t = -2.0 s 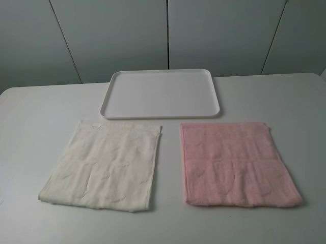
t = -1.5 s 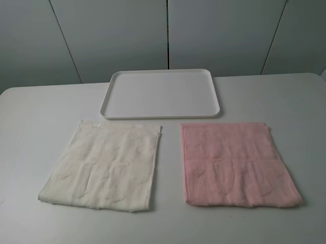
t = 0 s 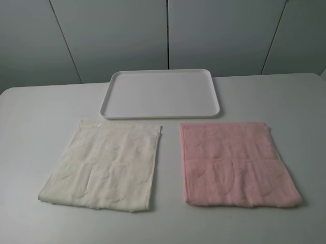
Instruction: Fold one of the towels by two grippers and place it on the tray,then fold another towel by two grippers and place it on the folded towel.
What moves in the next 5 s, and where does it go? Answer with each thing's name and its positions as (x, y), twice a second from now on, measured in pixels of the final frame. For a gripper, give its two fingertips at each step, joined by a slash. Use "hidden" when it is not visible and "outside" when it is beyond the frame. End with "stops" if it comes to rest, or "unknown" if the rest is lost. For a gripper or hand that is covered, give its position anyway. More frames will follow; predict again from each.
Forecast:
left gripper: outside outside (19, 74)/(6, 72) (71, 73)/(58, 70) (129, 109)/(116, 104) (164, 166)/(164, 162) (176, 202)/(182, 189) (183, 228)/(188, 202) (186, 236)/(190, 206) stops
right gripper: outside outside outside (285, 26)/(306, 21) (298, 79)/(318, 88) (301, 152)/(306, 127) (301, 177)/(296, 135) (301, 184)/(293, 141) (311, 213)/(293, 164) (311, 225)/(300, 180) (313, 233)/(302, 191)

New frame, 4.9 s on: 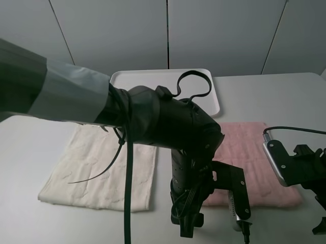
pink towel: (234, 165) (234, 165) (234, 165) (233, 165) (233, 166) (233, 165) (235, 158) (235, 145) (233, 139) (233, 134) (232, 135)
left gripper: (186, 236)/(191, 206) (186, 236)/(191, 206) (186, 236)/(191, 206) (186, 235)/(191, 206) (192, 211)/(192, 203) (193, 199)/(193, 195) (196, 181)/(194, 177) (196, 145)/(195, 142) (195, 127)/(193, 125) (196, 124)/(194, 121) (200, 127)/(188, 125)
right gripper: (313, 232)/(303, 190) (309, 237)/(301, 197) (303, 230)/(295, 197) (285, 195)/(285, 189) (285, 195)/(285, 189) (286, 195)/(286, 189) (287, 182)/(287, 176) (285, 151)/(286, 146) (275, 136)/(275, 131) (265, 124)/(266, 120) (258, 124)/(252, 116)

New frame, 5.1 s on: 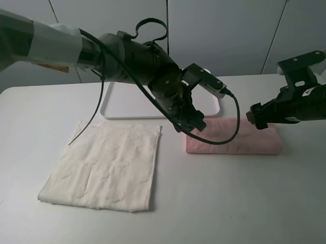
left gripper: (201, 128)/(186, 127) (194, 116)/(169, 110) (192, 127)/(164, 122) (190, 137)/(161, 134) (188, 138)/(160, 135) (186, 139)/(158, 135) stops
right gripper: (257, 126)/(248, 116) (293, 115)/(261, 112) (306, 121)/(267, 121) (304, 130)/(266, 130) (302, 137)/(265, 138) (301, 142)/(266, 143) (296, 143)/(265, 143) (290, 143)/(263, 143) (284, 143)/(260, 142) (279, 142)/(260, 142) (271, 140)/(260, 142)

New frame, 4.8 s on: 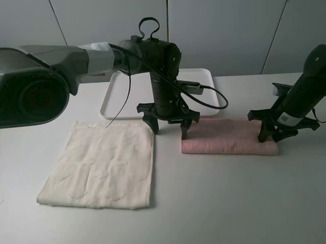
pink towel: (228, 136) (227, 136) (225, 135) (222, 134) (215, 133) (208, 132) (204, 133) (203, 134) (201, 133) stops
left gripper: (184, 139)/(156, 134) (184, 139)/(156, 134) (183, 139)/(156, 134) (183, 139)/(155, 134) (183, 139)/(155, 134) (183, 139)/(155, 134) (183, 139)/(155, 134) (183, 139)/(156, 133) (188, 113)/(161, 110) (189, 94)/(162, 93) (172, 85)/(147, 82)
right gripper: (274, 141)/(260, 142) (266, 139)/(260, 141) (260, 131)/(254, 132) (254, 122)/(248, 122) (238, 120)/(233, 119) (222, 119)/(217, 116) (213, 119)/(209, 116) (206, 128)/(202, 125) (205, 127)/(201, 124) (201, 124)/(195, 116) (205, 121)/(193, 107)

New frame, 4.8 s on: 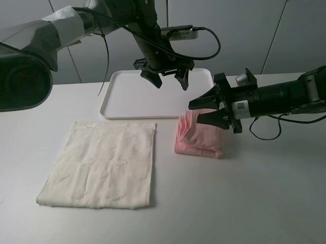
pink towel: (200, 134) (200, 134) (200, 134) (200, 134) (199, 134) (195, 131) (180, 93) (158, 54) (151, 67) (158, 90) (158, 90)
left gripper: (185, 90)/(159, 88) (158, 80)/(134, 75) (131, 70)/(108, 61) (119, 85)/(98, 74) (112, 106)/(92, 95) (105, 105)/(85, 95) (95, 100)/(73, 93) (92, 98)/(70, 93) (93, 98)/(71, 93) (93, 99)/(73, 95) (78, 115)/(61, 109)
right gripper: (197, 120)/(189, 106) (213, 121)/(197, 108) (229, 122)/(205, 110) (227, 128)/(204, 118) (223, 134)/(204, 127) (208, 127)/(202, 127) (191, 85)/(186, 84) (171, 47)/(166, 45) (163, 62)/(159, 60) (171, 85)/(166, 84) (183, 83)/(171, 85)

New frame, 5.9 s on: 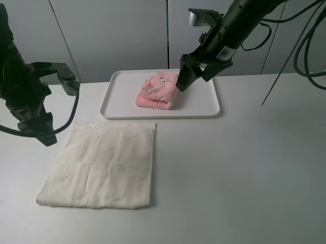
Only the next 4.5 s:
left gripper: (51, 144)/(41, 136) (45, 163)/(37, 151) (39, 182)/(32, 166) (34, 201)/(31, 180) (32, 215)/(33, 192) (35, 217)/(37, 195) (39, 214)/(41, 194) (40, 216)/(42, 196) stops
right gripper: (205, 80)/(180, 89) (180, 124)/(166, 123) (155, 168)/(151, 158) (140, 196)/(142, 180) (136, 205)/(139, 187) (133, 207)/(137, 190) (131, 210)/(135, 192) (130, 214)/(134, 194) (135, 226)/(137, 200) (142, 236)/(142, 204)

